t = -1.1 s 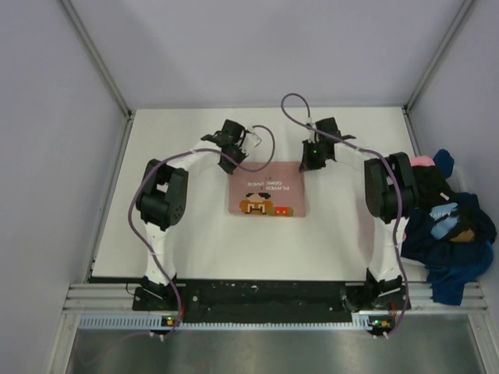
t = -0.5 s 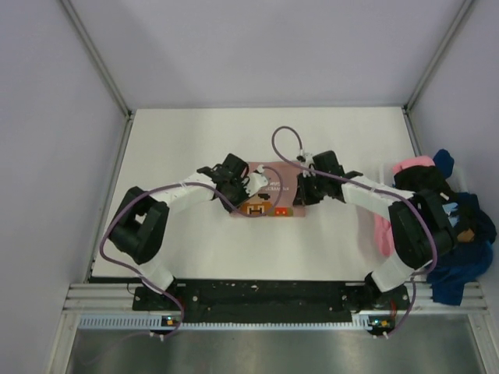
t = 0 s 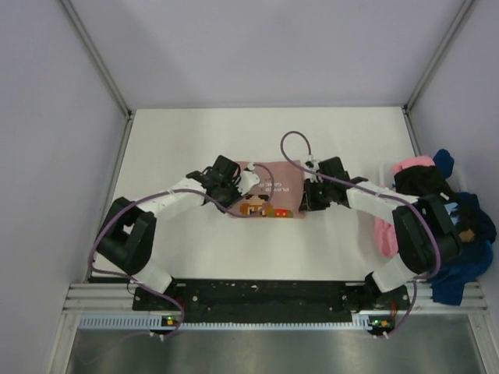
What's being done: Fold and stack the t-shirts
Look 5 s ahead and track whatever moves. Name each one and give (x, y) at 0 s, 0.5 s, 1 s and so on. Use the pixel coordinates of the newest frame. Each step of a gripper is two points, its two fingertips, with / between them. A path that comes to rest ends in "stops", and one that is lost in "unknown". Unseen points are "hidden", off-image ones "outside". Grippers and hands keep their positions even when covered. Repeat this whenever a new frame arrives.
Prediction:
folded pink printed t-shirt: (267, 189) (267, 189) (270, 189) (227, 201) (155, 220) (137, 224) stops
robot's left gripper: (227, 203)/(230, 207) (227, 189)/(238, 192) (239, 194)/(239, 194) (197, 205)/(197, 205) (125, 227)/(125, 227) (97, 220)/(104, 224) (124, 190)/(138, 198) (169, 202)/(191, 217) (161, 197)/(186, 206) (164, 200)/(189, 205) unknown
robot's right gripper: (300, 209)/(302, 209) (300, 202)/(312, 201) (305, 200)/(317, 199) (313, 201)/(325, 199) (319, 203)/(332, 200) (321, 202)/(334, 198) (319, 199)/(340, 194) (322, 196)/(349, 190) (325, 198)/(352, 192) (329, 194)/(357, 189) unknown

